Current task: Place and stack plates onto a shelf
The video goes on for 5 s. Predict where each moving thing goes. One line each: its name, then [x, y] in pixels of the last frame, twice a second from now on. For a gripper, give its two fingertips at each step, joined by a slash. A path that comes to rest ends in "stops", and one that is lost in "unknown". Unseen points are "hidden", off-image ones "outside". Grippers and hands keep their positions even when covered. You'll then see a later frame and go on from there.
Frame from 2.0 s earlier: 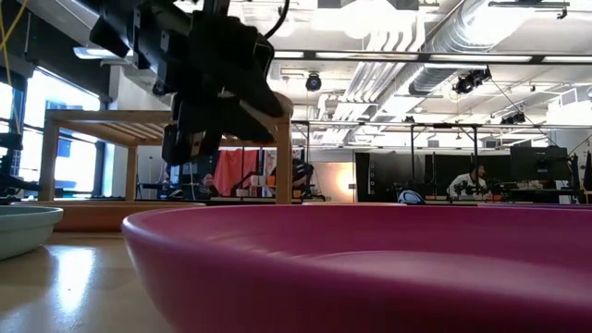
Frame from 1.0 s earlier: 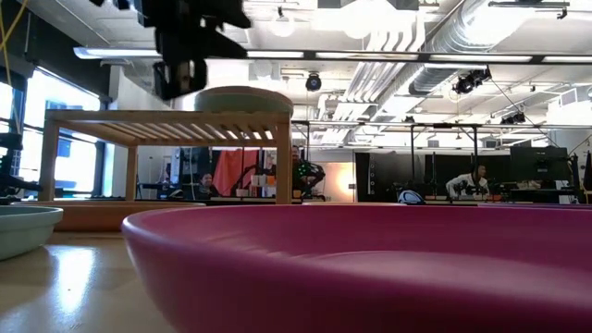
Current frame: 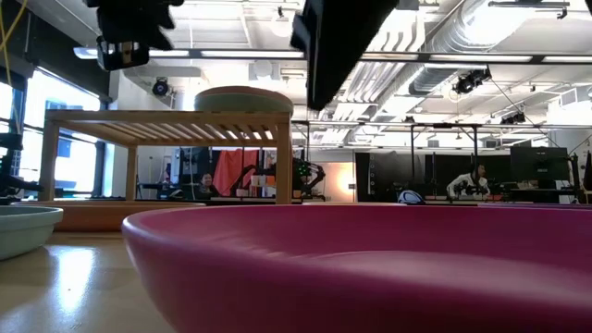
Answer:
magenta plate: [433, 270] [433, 270] [433, 270] [429, 271] [414, 277] [412, 252] [408, 220] [391, 153] [335, 90] [308, 77] [307, 75]
robot's left gripper: [170, 49]/[170, 32] [169, 52]/[170, 37] [169, 53]/[170, 37] [170, 54]/[172, 38] [170, 54]/[171, 38] [170, 54]/[171, 38] [167, 57]/[168, 42] [149, 56]/[150, 42] [141, 43]/[142, 28] [155, 52]/[157, 40] [168, 64]/[173, 53]
robot's right gripper: [325, 103]/[320, 108] [333, 187]/[326, 187] [336, 220]/[329, 219] [334, 228]/[326, 228] [334, 231]/[333, 231] [342, 199]/[342, 199] [334, 138]/[334, 138] [343, 86]/[343, 86] [327, 61]/[327, 61] [322, 60]/[322, 60] [318, 70]/[318, 70]

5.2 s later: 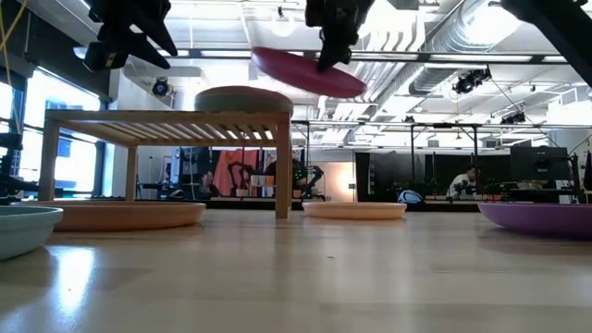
magenta plate: [309, 72] [295, 49] [273, 31] [261, 43] [255, 48] [251, 68] [247, 89] [245, 93] stops
robot's left gripper: [170, 67]/[176, 57] [175, 73]/[181, 63] [177, 76]/[184, 67] [181, 80]/[188, 72] stops
robot's right gripper: [318, 71]/[318, 71] [309, 58]/[309, 58] [296, 46]/[296, 46] [288, 61]/[288, 61] [284, 64]/[284, 64] [284, 83]/[284, 83] [282, 99]/[282, 99] [279, 102]/[279, 102] [278, 101]/[279, 102] [276, 96]/[282, 102] [279, 87]/[285, 94]

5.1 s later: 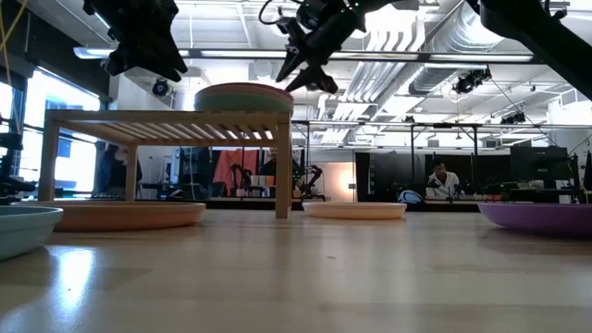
robot's left gripper: [181, 80]/[186, 73] [181, 79]/[185, 73] [181, 75]/[184, 68] [180, 72]/[182, 65] stops
robot's right gripper: [277, 82]/[283, 90] [281, 56]/[286, 65] [290, 32]/[297, 42] [330, 46]/[339, 52] [366, 75]/[376, 79] [490, 109]/[496, 112] outside outside outside outside outside

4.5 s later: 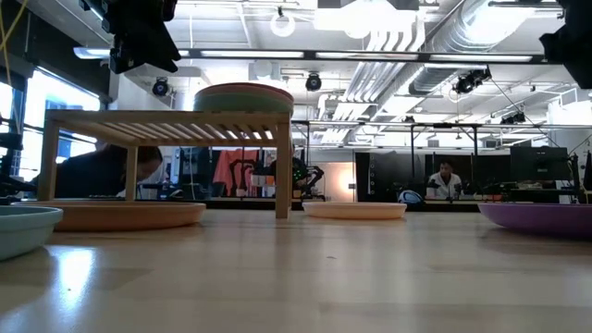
purple plate: [561, 219] [561, 219] [561, 219] [561, 219] [561, 219] [561, 219] [561, 219] [561, 218] [541, 185] [498, 138] [430, 102]
robot's left gripper: [177, 70]/[180, 61] [177, 70]/[179, 62] [177, 70]/[179, 62] [172, 74]/[175, 66] [161, 83]/[163, 75] [162, 83]/[165, 75] [162, 83]/[165, 76] [163, 83]/[165, 76] [163, 83]/[165, 76] [163, 83]/[165, 76] [170, 82]/[173, 75]
robot's right gripper: outside outside outside [582, 131]/[590, 127] [518, 158]/[520, 151] [525, 188]/[532, 183] [531, 219]/[540, 213] [548, 233]/[554, 229] [511, 183]/[511, 183] [451, 117]/[451, 117] [387, 86]/[387, 86]

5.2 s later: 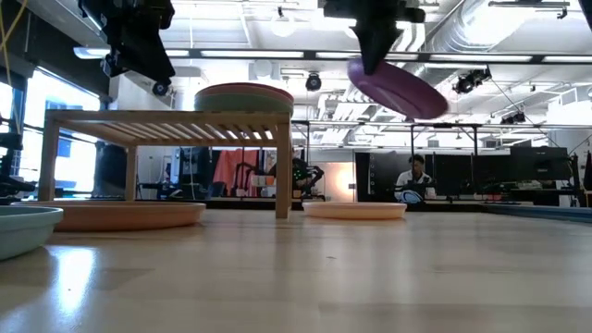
purple plate: [398, 89] [350, 68] [300, 42] [257, 25] [248, 53] [249, 71] [248, 80] [246, 81] [244, 85] [242, 91] [242, 91]
robot's right gripper: [369, 75]/[369, 75] [335, 59]/[335, 59] [296, 40]/[296, 40] [273, 23]/[273, 23] [266, 54]/[266, 54] [272, 74]/[272, 74] [276, 86]/[276, 86] [270, 81]/[270, 81] [271, 82]/[268, 79] [274, 80]/[270, 77] [274, 64]/[273, 62]

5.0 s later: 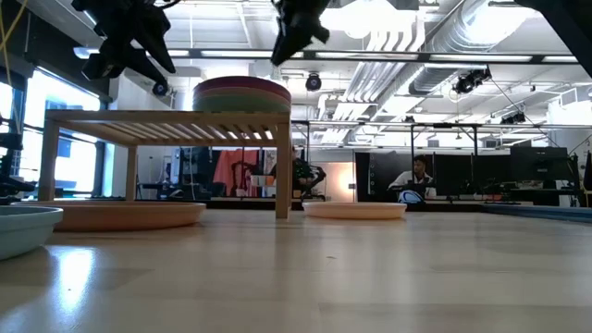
large orange plate: [110, 216] [110, 216] [110, 216] [110, 216] [110, 216] [115, 212] [136, 184] [135, 122] [92, 74] [94, 68] [107, 76]
robot's left gripper: [167, 82]/[174, 74] [120, 106]/[128, 99] [73, 156]/[84, 152] [70, 182]/[81, 179] [65, 209]/[76, 206] [66, 217]/[74, 216] [98, 192]/[98, 192] [107, 139]/[107, 139] [84, 87]/[84, 87] [68, 77]/[68, 77] [72, 79]/[72, 79]
robot's right gripper: [274, 64]/[273, 62] [288, 30]/[290, 33] [296, 25]/[298, 28] [302, 29]/[303, 32] stops

